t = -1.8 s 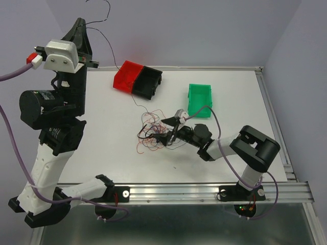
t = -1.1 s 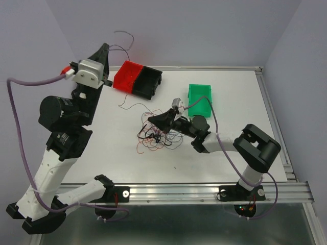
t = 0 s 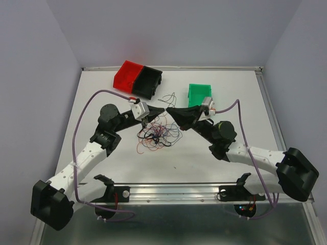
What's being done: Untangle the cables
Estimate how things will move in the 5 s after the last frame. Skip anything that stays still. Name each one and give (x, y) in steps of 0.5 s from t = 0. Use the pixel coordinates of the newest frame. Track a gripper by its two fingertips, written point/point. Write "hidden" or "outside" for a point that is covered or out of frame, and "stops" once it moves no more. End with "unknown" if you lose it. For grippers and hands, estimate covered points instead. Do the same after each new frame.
thin dark brown wire: (165, 118) (164, 118) (164, 118) (164, 118) (162, 114) (161, 108) (151, 84) (132, 66) (125, 62) (124, 61) (120, 58)
thin dark blue wire: (166, 135) (166, 135) (166, 135) (166, 135) (166, 135) (166, 135) (165, 134) (163, 133) (162, 132) (162, 132) (166, 126)
robot's left gripper: (165, 110)/(165, 110) (169, 116)/(169, 119) (167, 113)/(168, 117) (167, 112)/(169, 116) (169, 115)/(169, 115) (165, 103)/(165, 103) (148, 63)/(148, 63) (124, 36)/(124, 36) (112, 32)/(112, 32) (112, 32)/(112, 32) (105, 30)/(105, 30)
robot's right gripper: (167, 108)/(167, 108) (167, 109)/(167, 109) (164, 112)/(164, 112) (162, 113)/(162, 113) (162, 113)/(163, 112) (174, 111)/(180, 105) (183, 109)/(190, 104) (183, 109)/(191, 104) (159, 116)/(171, 107) (150, 125)/(158, 119) (166, 122)/(166, 122)

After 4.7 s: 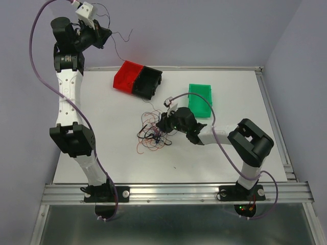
thin dark brown wire: (124, 61) (118, 57) (102, 49) (86, 42) (92, 41) (104, 34) (108, 38) (110, 45) (117, 62) (124, 70) (125, 73)
thin dark blue wire: (161, 132) (169, 122) (178, 125) (188, 128) (184, 132) (183, 133) (180, 134) stops
tangle of red and black cables: (154, 133) (156, 132) (165, 132) (173, 133) stops
robot's left gripper: (111, 31)/(111, 31) (95, 29)/(95, 29) (82, 30)/(82, 30) (82, 32)/(82, 32) (89, 30)/(89, 30) (104, 21)/(104, 21) (108, 30)/(108, 30) (110, 40)/(110, 40) (118, 59)/(118, 59) (129, 68)/(129, 68) (128, 79)/(128, 79)
robot's right gripper: (155, 125)/(157, 123) (177, 118)/(177, 118) (201, 115)/(201, 115) (198, 119)/(198, 119) (178, 141)/(178, 141) (171, 151)/(175, 142) (173, 143)/(178, 132) (175, 142)/(180, 131) stops

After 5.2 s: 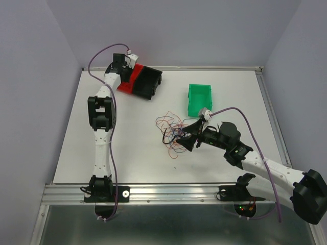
robot's left gripper: (127, 79)/(127, 79) (127, 82)/(129, 83) (121, 67)/(126, 70) (118, 68)/(125, 72) (115, 58)/(125, 66) (122, 73)/(129, 80) (125, 73)/(125, 73) (126, 76)/(126, 76) (129, 82)/(129, 82) (125, 73)/(129, 75) (120, 69)/(132, 77)
robot's right gripper: (175, 141)/(180, 131) (175, 141)/(180, 131) (175, 141)/(180, 131) (175, 142)/(180, 131) (175, 142)/(180, 131) (175, 141)/(180, 131) (175, 141)/(180, 131) (175, 141)/(180, 131) (174, 142)/(179, 131) (174, 142)/(179, 132) (177, 137)/(188, 130)

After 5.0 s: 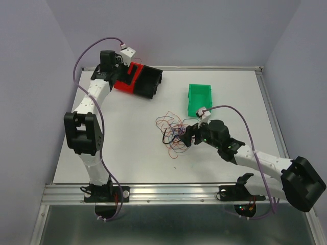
thin dark blue wire: (180, 134) (179, 134) (179, 134) (183, 119) (190, 85) (196, 66) (200, 64) (203, 62) (205, 62) (204, 75) (203, 81)
robot's left gripper: (120, 70)/(133, 78) (119, 80)/(135, 86) (153, 105)/(162, 122) (159, 109)/(167, 126) (158, 106)/(167, 123) (160, 108)/(168, 124) (184, 107)/(190, 123) (193, 118)/(196, 134) (196, 128)/(196, 128) (197, 109)/(197, 109) (201, 69)/(201, 69)
robot's right gripper: (178, 137)/(189, 130) (180, 134)/(182, 132) (172, 135)/(172, 135) (181, 114)/(181, 114) (205, 38)/(205, 38) (213, 1)/(213, 1) (213, 11)/(213, 11) (223, 9)/(223, 9) (227, 14)/(227, 14) (229, 49)/(229, 49) (219, 71)/(219, 71)

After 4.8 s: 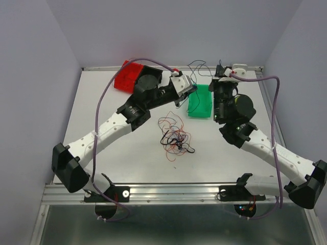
thin dark blue wire: (198, 81) (208, 82) (205, 92) (202, 98) (201, 100) (200, 101) (198, 103) (195, 104) stops
robot's left gripper: (197, 88)/(197, 88) (207, 73)/(207, 73) (204, 79)/(204, 79) (203, 88)/(203, 88) (201, 89)/(202, 90) (195, 89)/(199, 93) (187, 92)/(193, 97) (183, 93)/(189, 99) stops
robot's right gripper: (218, 63)/(218, 63) (221, 75)/(221, 75) (214, 90)/(214, 90) (207, 99)/(207, 99) (207, 96)/(207, 96) (207, 91)/(208, 91) (204, 90)/(209, 90) (200, 94)/(208, 93) (194, 106)/(202, 101) (193, 100)/(198, 97) (195, 96)/(195, 96)

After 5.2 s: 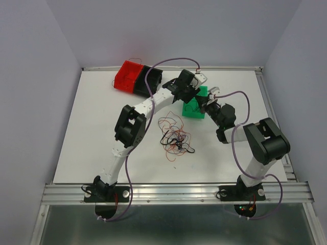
robot's left gripper: (184, 93)/(189, 99) (183, 94)/(189, 100) (181, 92)/(187, 98) (171, 82)/(178, 88) (159, 95)/(170, 108) (163, 99)/(172, 113) (161, 99)/(171, 112) stops
robot's right gripper: (196, 95)/(196, 95) (198, 93)/(198, 93) (202, 92)/(202, 92) (197, 96)/(202, 95) (201, 94)/(207, 92) (192, 101)/(201, 99) (189, 100)/(195, 97) (190, 100)/(190, 100) (196, 98)/(196, 98) (203, 100)/(203, 100) (205, 100)/(205, 100)

